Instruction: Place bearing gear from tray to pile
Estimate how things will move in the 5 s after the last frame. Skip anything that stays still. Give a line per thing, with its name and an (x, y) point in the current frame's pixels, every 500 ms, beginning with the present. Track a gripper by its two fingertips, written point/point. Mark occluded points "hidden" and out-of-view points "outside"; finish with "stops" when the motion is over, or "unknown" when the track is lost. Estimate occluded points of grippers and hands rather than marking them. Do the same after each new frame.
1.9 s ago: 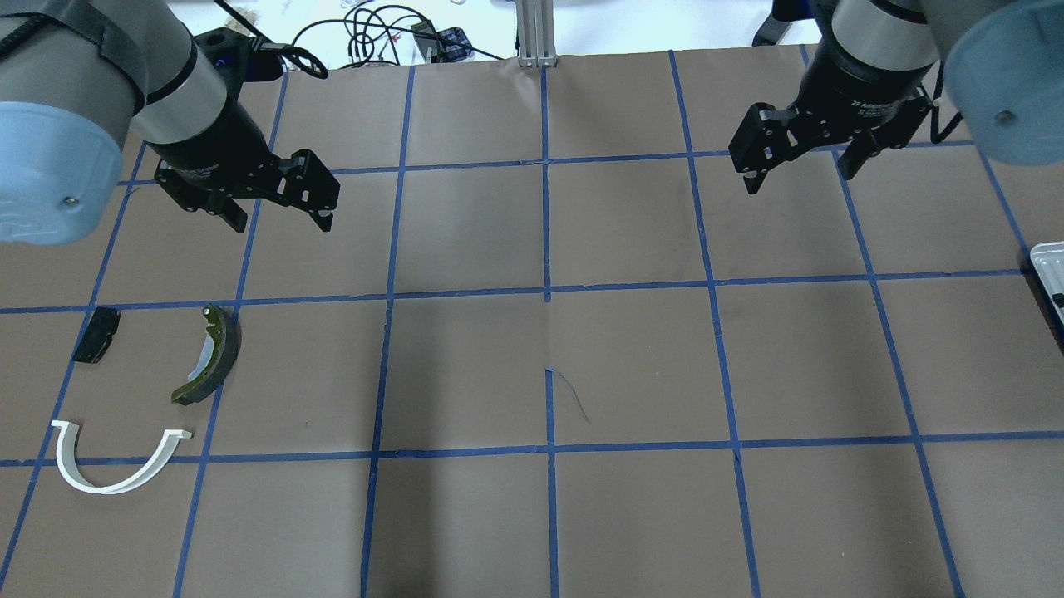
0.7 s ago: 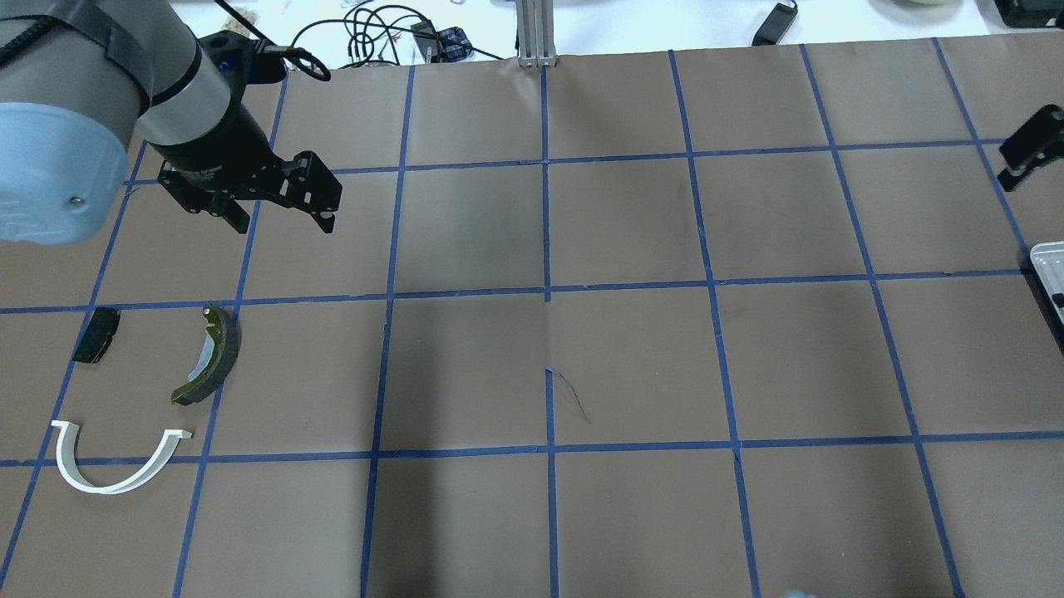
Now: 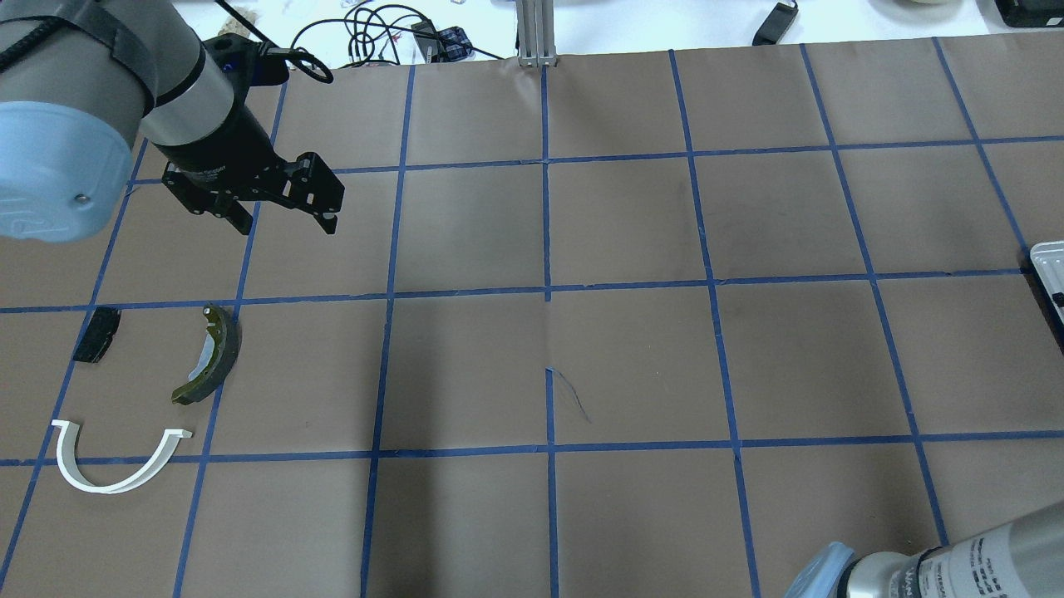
small black bearing gear: hidden hidden hidden hidden hidden hidden hidden hidden (678, 214) (531, 273) (497, 303)
robot's left gripper: (247, 232)/(328, 231) (251, 240)/(330, 239) (252, 249)/(331, 248) stops
robot's right gripper: outside outside outside outside outside outside outside (911, 189)/(927, 184) (666, 217)/(681, 212) (530, 283)/(545, 279) (500, 304)/(520, 300)

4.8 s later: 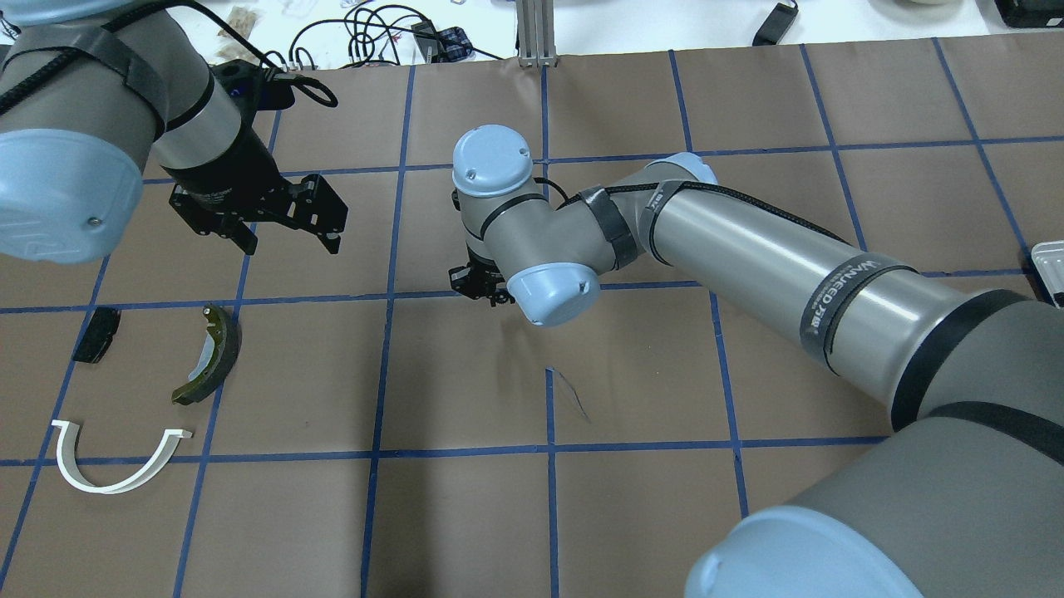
small black bearing gear: (497, 301) (497, 307) (497, 309) (497, 309) (497, 309) (497, 309) (497, 309) (497, 309) (473, 287) (388, 247) (254, 249)
robot's left gripper: (253, 253)/(332, 251) (257, 257)/(335, 255) (295, 257)/(367, 255) (387, 268)/(453, 267) (440, 285)/(501, 286) (456, 296)/(513, 297) (464, 306)/(509, 308) (474, 317)/(499, 318) (470, 301)/(485, 302) (384, 251)/(399, 252) (226, 249)/(241, 251)
robot's right gripper: (503, 305)/(519, 302) (536, 269)/(573, 258) (731, 198)/(781, 167) (941, 203)/(975, 162) outside outside outside outside outside/(1062, 271) stops

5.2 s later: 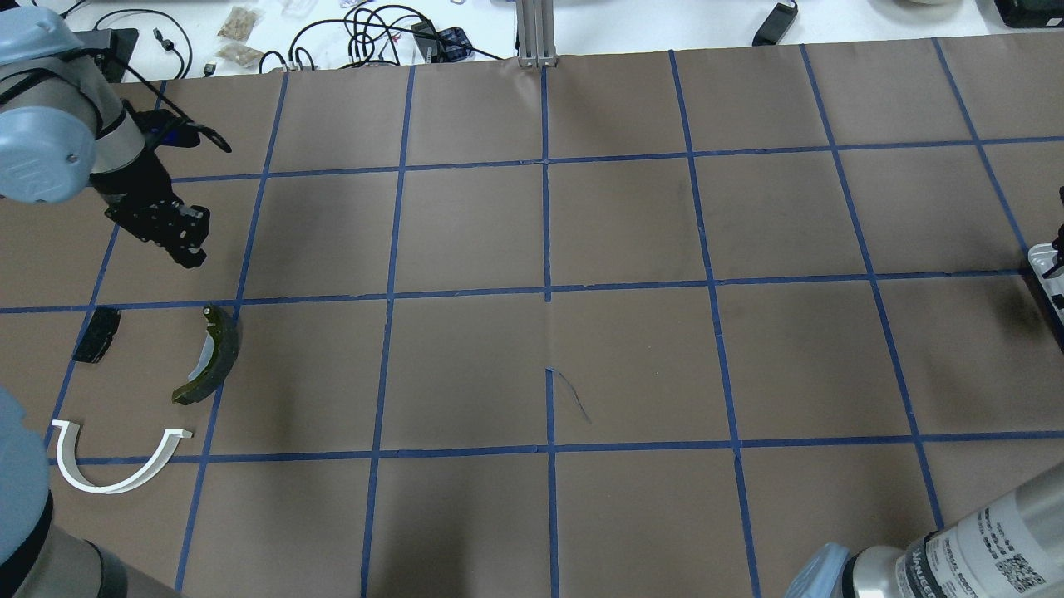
small black bearing gear: (193, 261) (151, 314) (152, 337) (161, 349) (167, 358) stops
small black bearing gear: (1059, 299) (1059, 299) (1059, 299) hidden (1034, 271) (883, 246) hidden hidden hidden hidden (504, 309)
robot's left gripper: (170, 270)/(185, 272) (125, 327)/(140, 328) (123, 352)/(138, 352) (134, 363)/(148, 363) (142, 372)/(156, 372) (138, 370)/(160, 370) (117, 353)/(162, 355) (89, 299)/(141, 302) (111, 246)/(175, 253) (215, 231)/(281, 228) (308, 234)/(374, 232)
robot's right gripper: outside outside/(1058, 280) outside outside (1059, 272)/(1055, 257) (886, 243)/(889, 229) (708, 265)/(718, 254) (586, 303)/(599, 295) (506, 321)/(521, 315) (531, 289)/(573, 277) (636, 205)/(707, 198)

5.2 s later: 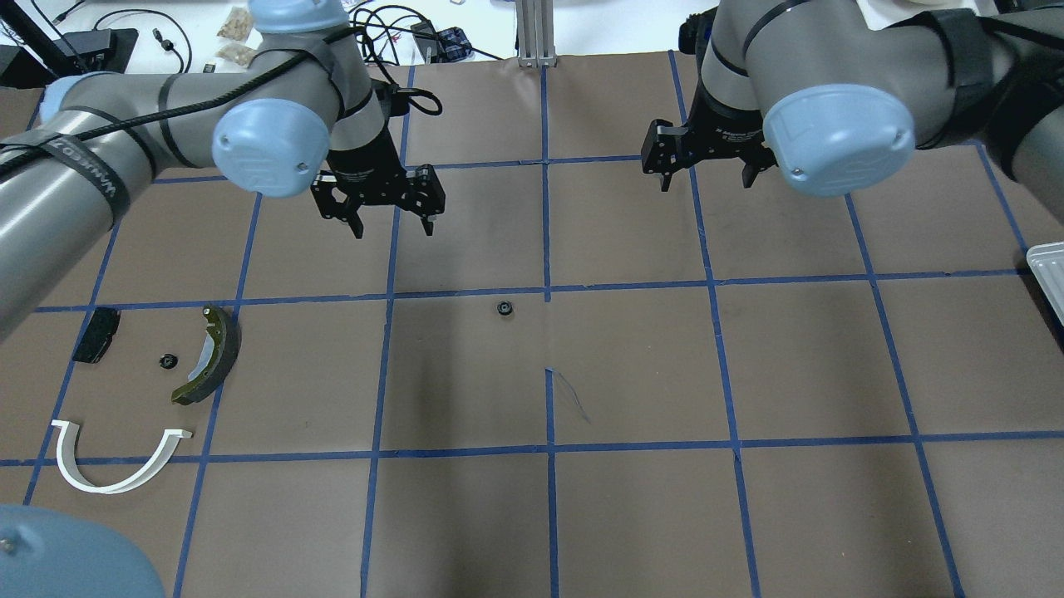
small black bearing gear: (504, 309) (504, 309) (504, 309) (504, 309) (504, 309) (492, 295) (479, 278) (357, 228) (189, 246) (115, 309) (116, 340)
robot's left gripper: (354, 241)/(420, 238) (432, 254)/(494, 254) (464, 281)/(519, 282) (474, 302)/(515, 304) (477, 313)/(512, 314) (487, 314)/(501, 314) (468, 287)/(483, 287) (340, 229)/(355, 230) (171, 253)/(186, 254) (85, 322)/(99, 322) (85, 355)/(99, 354)
robot's right gripper: (669, 189)/(744, 184) (688, 172)/(770, 168) (694, 125)/(781, 121) (716, 124)/(804, 118) (735, 142)/(825, 135) (755, 142)/(846, 137) (767, 141)/(859, 132) (751, 132)/(844, 129) (749, 120)/(843, 118) stops

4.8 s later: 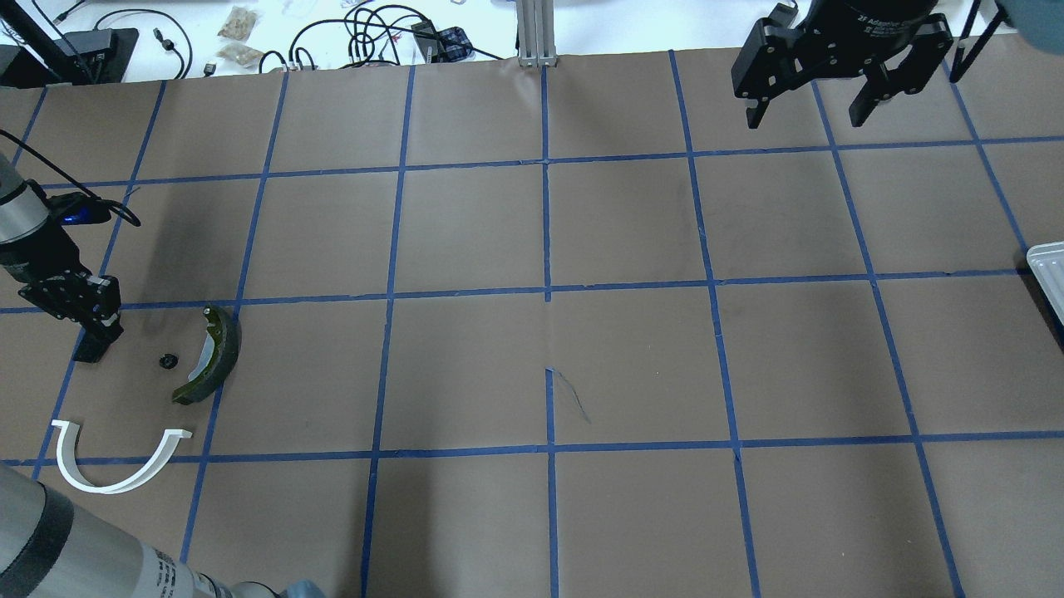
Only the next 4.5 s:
small black bearing gear: (110, 334) (126, 350) (140, 355) (144, 358) (145, 360) stops
robot's left gripper: (80, 349)/(94, 348) (99, 365)/(113, 365) (116, 369)/(129, 368) (118, 371)/(131, 371) (117, 372)/(132, 371) (94, 358)/(141, 355) (90, 263)/(152, 265) (127, 170)/(199, 179) (226, 144)/(304, 153) (286, 153)/(365, 156)

